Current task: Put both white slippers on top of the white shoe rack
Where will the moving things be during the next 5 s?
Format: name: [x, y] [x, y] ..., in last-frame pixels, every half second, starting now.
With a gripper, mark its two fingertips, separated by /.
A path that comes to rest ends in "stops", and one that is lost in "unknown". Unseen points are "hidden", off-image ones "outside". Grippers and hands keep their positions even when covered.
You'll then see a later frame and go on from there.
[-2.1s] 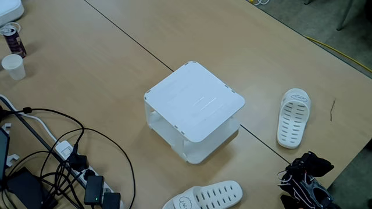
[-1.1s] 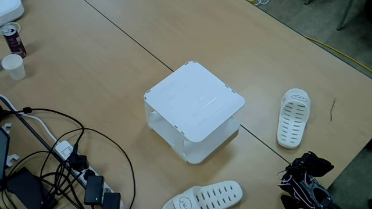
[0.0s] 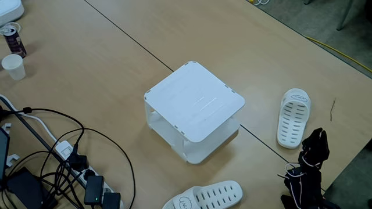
white slipper: [203, 198] [203, 198] [203, 198] [203, 198] [203, 198] [203, 198] [203, 198] [202, 201] [192, 205] stops
gripper: [323, 129]/[323, 128] [317, 89]/[317, 89] [275, 91]/[274, 91] [242, 133]/[242, 134] [226, 157]/[226, 157] [217, 168]/[218, 168] [217, 177]/[217, 177] [221, 189]/[221, 189] outside outside outside

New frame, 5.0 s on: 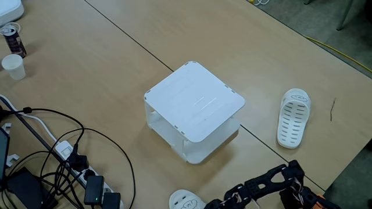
white slipper: [192, 205] [192, 205] [192, 205] [197, 204] [202, 203] [204, 200] [205, 196] stops
gripper: outside outside [177, 204]/[177, 204] [192, 203]/[192, 203] [212, 195]/[212, 195] [225, 192]/[225, 192] [236, 191]/[236, 191] [235, 185]/[236, 186] [233, 181]/[236, 184] [224, 179]/[226, 182] [224, 174]/[226, 177]

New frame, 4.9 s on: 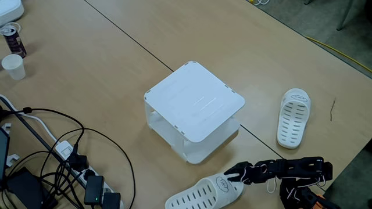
white slipper: [205, 193] [204, 194] [203, 194] [199, 196] [192, 199] [185, 200] [178, 200] [174, 179] [177, 143] [184, 120] [178, 116]
gripper: [224, 175]/[226, 178] [229, 179]/[231, 181] [225, 180]/[230, 185] [223, 180]/[228, 185] [213, 189]/[218, 194] [199, 195]/[202, 198] [193, 194]/[193, 194] [198, 178]/[198, 179] [203, 139]/[203, 140] [208, 115]/[208, 116] [197, 117]/[197, 117]

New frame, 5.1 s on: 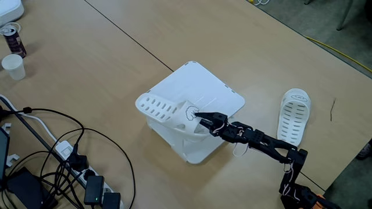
white slipper: [176, 116] [179, 115] [183, 108] stops
gripper: [195, 116]/[195, 116] [197, 112]/[197, 112] [201, 106]/[201, 107] [198, 110]/[197, 115] [193, 117]/[193, 123] [192, 120]/[191, 126] [200, 118]/[200, 124] [229, 97]/[227, 103] [308, 96]/[306, 99] [317, 126]/[317, 127] [311, 136]/[311, 136]

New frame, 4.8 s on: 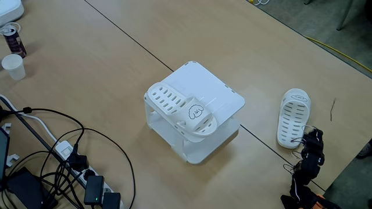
white slipper: [294, 118] [291, 117] [291, 119] [291, 121] [291, 123] [291, 129] stops
gripper: [313, 134]/[313, 134] [299, 133]/[298, 134] [277, 131]/[277, 131] [265, 126]/[265, 127] [261, 117]/[261, 118] [271, 110]/[271, 111] [273, 101]/[272, 102] [274, 101]/[272, 105] [276, 121]/[275, 125] [279, 125]/[277, 132] [285, 131]/[282, 139]

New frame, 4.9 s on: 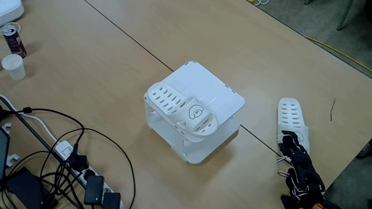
white slipper: [293, 131] [294, 129] [294, 128] [294, 128] [294, 127] [291, 126] [288, 125] stops
gripper: [282, 131]/[279, 139] [290, 131]/[287, 139] [301, 124]/[297, 132] [320, 138]/[315, 145] [305, 133]/[300, 141] [293, 130]/[290, 139] [283, 126]/[281, 135] [285, 125]/[282, 133] [282, 127]/[279, 135] [281, 132]/[279, 140] [286, 126]/[283, 133]

